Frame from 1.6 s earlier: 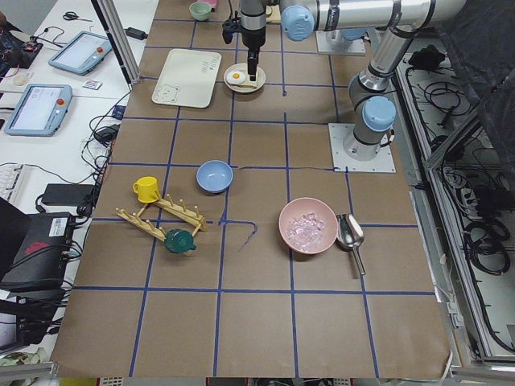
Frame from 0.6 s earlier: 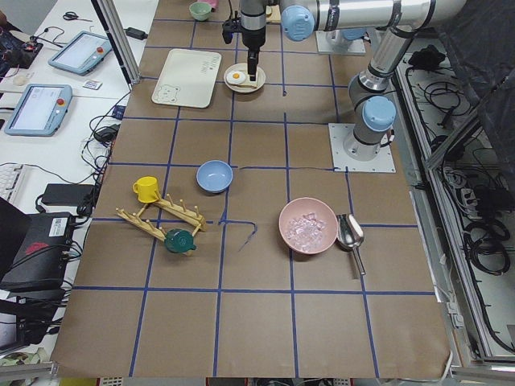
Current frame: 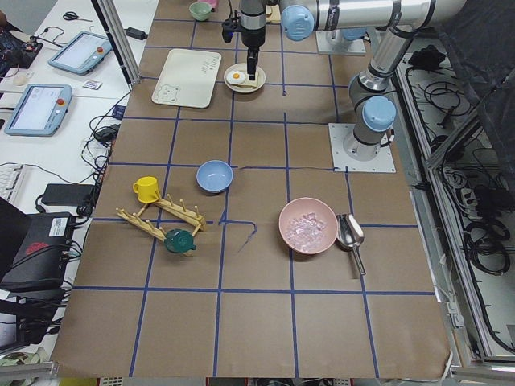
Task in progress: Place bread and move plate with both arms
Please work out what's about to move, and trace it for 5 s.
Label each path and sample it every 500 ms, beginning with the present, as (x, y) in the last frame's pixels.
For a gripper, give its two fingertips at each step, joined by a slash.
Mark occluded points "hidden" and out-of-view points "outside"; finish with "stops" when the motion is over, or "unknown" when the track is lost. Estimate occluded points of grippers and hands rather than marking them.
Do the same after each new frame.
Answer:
robot's right gripper: outside outside outside outside (244, 15)/(248, 2) (251, 18)/(254, 7) (256, 18)/(257, 11) (257, 18)/(258, 14) (259, 16)/(259, 15) (257, 9)/(257, 9) outside

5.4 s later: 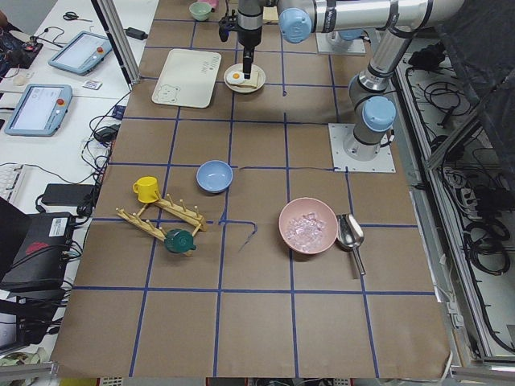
top bread slice: hidden hidden (234, 35) (236, 57) (238, 66) (240, 71) (241, 72) (241, 72) (241, 72) (241, 72) hidden
robot's left gripper: (248, 80)/(249, 64) (248, 81)/(249, 64) (248, 81)/(250, 64) (248, 81)/(250, 64) (248, 81)/(250, 64) (248, 81)/(250, 64) (247, 82)/(249, 65) (248, 86)/(249, 70) (243, 96)/(243, 80) (234, 94)/(234, 78) (232, 96)/(233, 80)
robot's right gripper: outside (239, 20)/(239, 20) (242, 48)/(242, 48) (244, 65)/(244, 64) (245, 68)/(246, 67) (246, 73)/(247, 67) (232, 51)/(233, 38) (222, 12)/outside outside outside outside

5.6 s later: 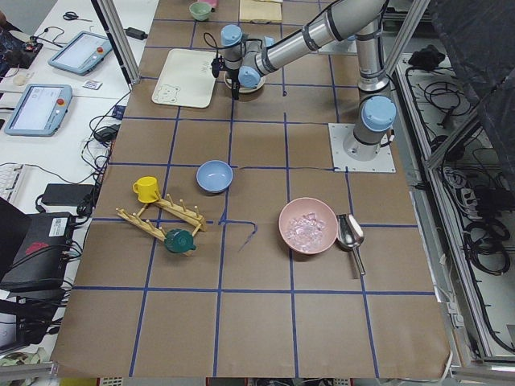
round cream plate: (245, 78) (245, 78) (242, 76) (238, 72) (233, 68) (225, 62) (201, 65) (194, 72) stops
bread slice with fried egg: hidden hidden hidden hidden (233, 71) hidden hidden hidden hidden hidden (192, 76)
robot's left gripper: (236, 101)/(237, 87) (238, 102)/(238, 92) (238, 99)/(238, 91) (236, 92)/(236, 91) (231, 84)/(231, 83) (219, 78)/(219, 77) (198, 81)/(198, 80) (186, 86)/(187, 86) (184, 89)/(185, 86) (182, 89)/(185, 73) (188, 81)/(189, 62)

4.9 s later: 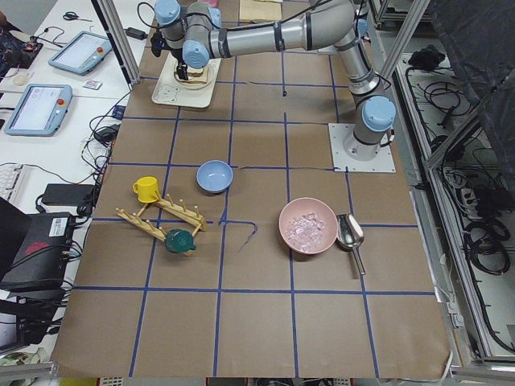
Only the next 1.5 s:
robot's left gripper: (185, 82)/(186, 63) (200, 77)/(200, 58) (228, 74)/(228, 56) (249, 77)/(246, 61)

